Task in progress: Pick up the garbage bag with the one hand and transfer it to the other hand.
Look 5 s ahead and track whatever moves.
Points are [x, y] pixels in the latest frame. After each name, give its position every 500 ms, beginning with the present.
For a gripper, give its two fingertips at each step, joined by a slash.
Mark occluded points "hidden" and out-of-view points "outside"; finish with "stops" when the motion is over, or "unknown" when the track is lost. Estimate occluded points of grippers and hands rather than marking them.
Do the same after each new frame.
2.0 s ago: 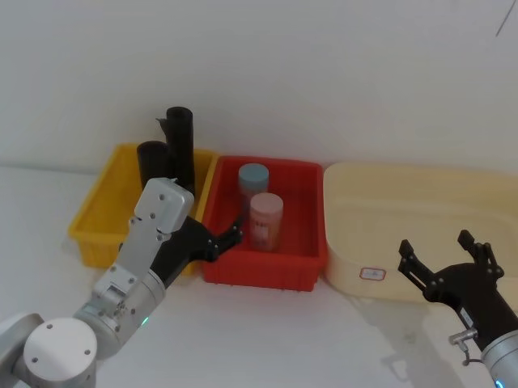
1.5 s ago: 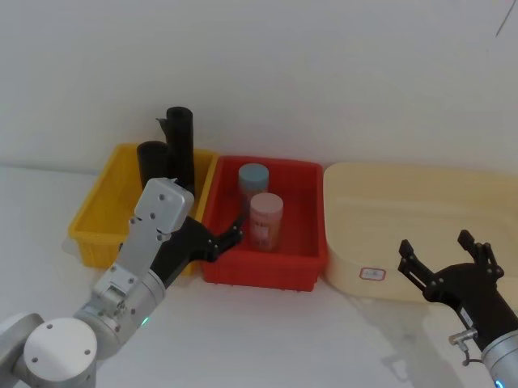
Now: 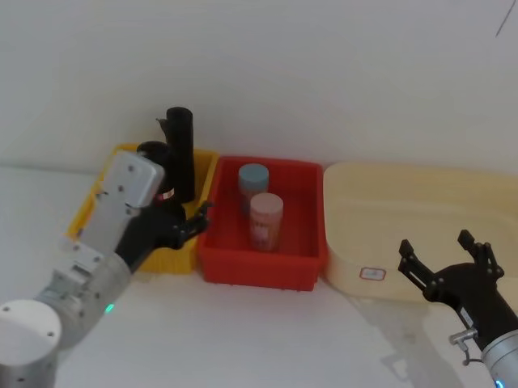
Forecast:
robot's left gripper: [154, 180]/[205, 209] [91, 181]/[145, 207] [93, 171]/[146, 195] [106, 181]/[157, 201] [117, 198]/[166, 216] [131, 191]/[179, 207] [133, 182]/[181, 197] [133, 180]/[181, 193] [135, 185]/[182, 198] [138, 189]/[184, 202] [138, 189]/[184, 202]

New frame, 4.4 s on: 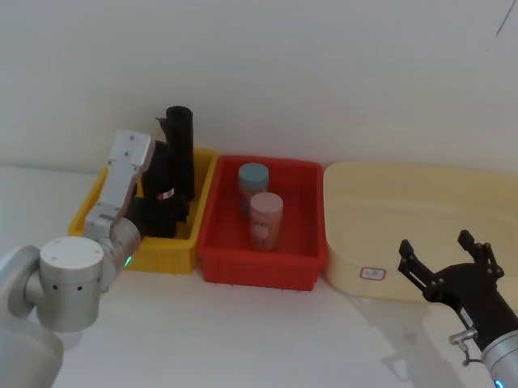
robot's left gripper: [137, 189]/[184, 202] [138, 189]/[184, 202] [144, 190]/[179, 200] [149, 192]/[173, 199] stops
robot's right gripper: [404, 240]/[460, 230] [404, 240]/[460, 230] [404, 240]/[460, 230] [403, 232]/[458, 222] [365, 203]/[415, 189] [313, 187]/[360, 167] [280, 198]/[323, 176] [261, 206]/[302, 184] [249, 210]/[289, 190] [243, 212]/[283, 192] [241, 211]/[278, 193]

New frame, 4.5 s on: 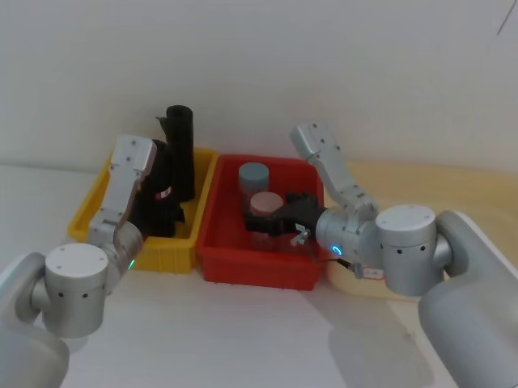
pink-lidded jar: [265, 221] [265, 221] [265, 220] [265, 215] [273, 172] [312, 162] [352, 152] [392, 141] [378, 173] [365, 204] [355, 229]
robot's right gripper: [243, 212]/[283, 192] [241, 211]/[278, 193] [245, 208]/[271, 196] [245, 202]/[272, 189] [251, 160]/[280, 145] [286, 115]/[317, 97] [339, 110]/[371, 92] [371, 130]/[404, 117] [378, 131]/[413, 122] [382, 126]/[437, 116] [387, 124]/[443, 114]

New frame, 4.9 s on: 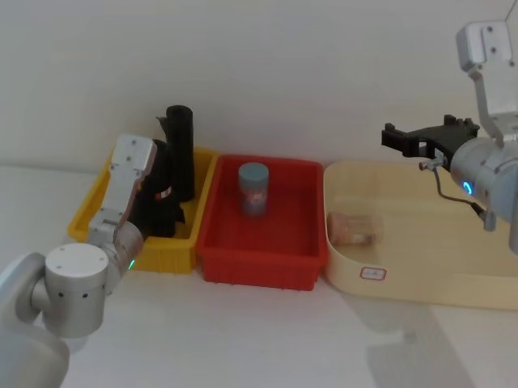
black garbage bag roll: [158, 190] [171, 165] [185, 141] [239, 143] [291, 143] [322, 134] [334, 129] [337, 128] stops
robot's left gripper: [150, 192]/[173, 198] [158, 163]/[181, 171] [181, 137]/[203, 148] [233, 150]/[253, 161] [292, 146]/[310, 158] [324, 136]/[341, 150] [334, 132]/[351, 147] [338, 131]/[354, 147] stops
robot's right gripper: [386, 124]/[442, 114] [388, 124]/[444, 114] [384, 121]/[440, 111] [353, 96]/[407, 84] [332, 80]/[384, 70] [321, 90]/[371, 79] [318, 99]/[368, 85] [313, 99]/[364, 81] [305, 98]/[355, 76] [301, 99]/[350, 76] [307, 96]/[341, 80]

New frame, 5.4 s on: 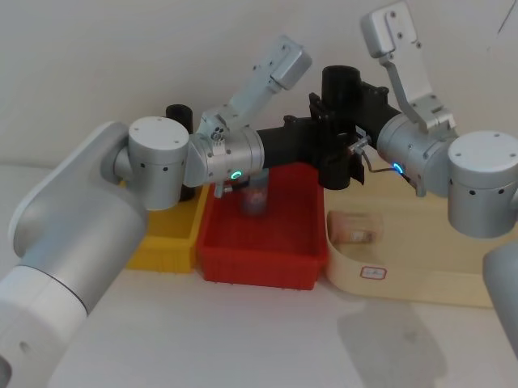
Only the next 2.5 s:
black garbage bag roll: [338, 128] [339, 128] [349, 126] [372, 144] [399, 176] [426, 208]
robot's left gripper: [339, 131]/[355, 146] [338, 130]/[357, 148] [331, 124]/[364, 155] stops
robot's right gripper: [311, 94]/[336, 82] [311, 94]/[337, 82] [317, 94]/[343, 82] [352, 88]/[378, 77] [393, 90]/[434, 77] [438, 94]/[495, 82]

